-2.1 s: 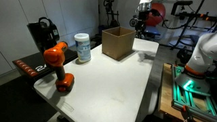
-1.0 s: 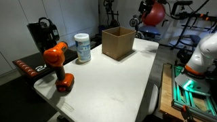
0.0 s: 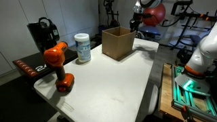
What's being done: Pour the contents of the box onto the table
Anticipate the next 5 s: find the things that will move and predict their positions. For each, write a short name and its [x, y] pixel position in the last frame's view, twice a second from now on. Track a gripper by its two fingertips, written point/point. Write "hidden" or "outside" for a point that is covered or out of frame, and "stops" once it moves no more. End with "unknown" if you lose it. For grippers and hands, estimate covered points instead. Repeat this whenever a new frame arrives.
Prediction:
brown cardboard box: [118, 42] [119, 42] [124, 38] [129, 33] [133, 28] [138, 24] [141, 19] [142, 13] [143, 7] [144, 3] [144, 1]
black glove: hidden hidden hidden hidden hidden [135, 29] [138, 27] [139, 22] [140, 15] hidden hidden
black glove with grey patch: hidden hidden hidden hidden hidden [142, 30] [144, 27] [145, 22] [146, 15] hidden hidden
gripper: [134, 31]/[131, 32] [132, 33]/[132, 33] [133, 32]/[133, 32] [137, 23]/[137, 24] [145, 10]/[145, 10] [147, 7]/[147, 8] [150, 0]/[150, 1] outside outside outside outside

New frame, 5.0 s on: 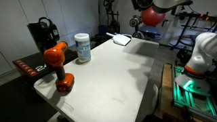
brown cardboard box: [144, 1] [144, 0] [145, 0] [146, 0] [149, 2] [150, 3] [150, 5] [151, 11] [151, 17] [148, 20] [149, 21]
black glove with grey patch: hidden hidden [135, 54] [133, 63] stops
gripper: outside outside outside outside outside outside outside outside outside [155, 0]/[155, 1] [157, 1]/[157, 1]

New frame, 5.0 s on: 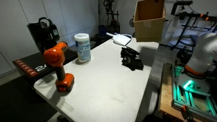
brown cardboard box: [149, 21] [144, 22] [131, 24] [122, 27] [117, 30] [113, 32] [112, 35] [110, 37] [111, 39] [112, 41] [112, 41]
gripper: [157, 1]/[157, 1] [153, 5]/[153, 6] [139, 9]/[139, 9] [130, 15]/[130, 15] [127, 19]/[127, 20] [125, 22]/[125, 22] [124, 24]/[123, 24] [122, 27]/[122, 27] [122, 29]/[122, 29] [122, 27]/[121, 28] [133, 10]/[130, 10]

